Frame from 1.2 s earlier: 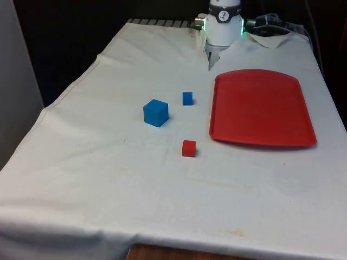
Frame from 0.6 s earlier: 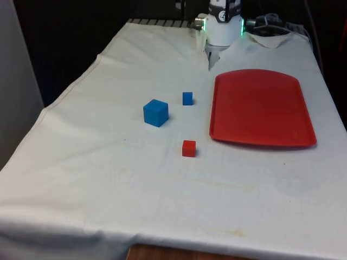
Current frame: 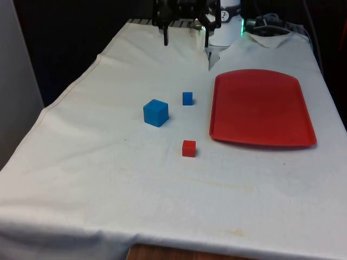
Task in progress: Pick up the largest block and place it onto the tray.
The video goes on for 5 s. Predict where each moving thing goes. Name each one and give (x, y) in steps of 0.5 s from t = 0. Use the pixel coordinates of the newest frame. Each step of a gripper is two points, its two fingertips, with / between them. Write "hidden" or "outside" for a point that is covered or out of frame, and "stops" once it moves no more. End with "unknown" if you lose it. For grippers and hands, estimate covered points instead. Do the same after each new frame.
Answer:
large blue block: (156, 113) (156, 113) (156, 113) (156, 113) (156, 113) (156, 113) (154, 113) (153, 107) (155, 96) (160, 87) (171, 82)
black two-finger gripper: (166, 45)/(207, 47) (155, 61)/(194, 65) (145, 77)/(180, 82) (141, 89)/(175, 96) (139, 100)/(171, 109) (139, 107)/(165, 115) (142, 110)/(162, 117) (142, 104)/(162, 111) (143, 94)/(164, 100) (149, 85)/(170, 91) (159, 81)/(181, 86)

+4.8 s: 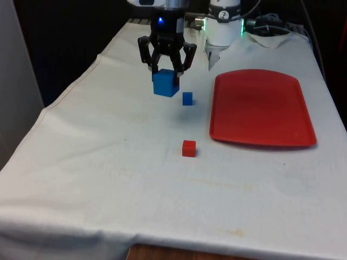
large blue block: (166, 83) (179, 81) (193, 75) (213, 71) (229, 80) (240, 92) (245, 103) (247, 106) stops
black two-finger gripper: (154, 81)/(176, 87) (167, 80)/(189, 84) (181, 75)/(204, 79) (201, 70)/(223, 74) (218, 79)/(240, 82) (229, 92)/(251, 95) (234, 102)/(256, 105) (232, 102)/(264, 107) (229, 95)/(265, 99) (227, 87)/(264, 90) (225, 78)/(263, 80)

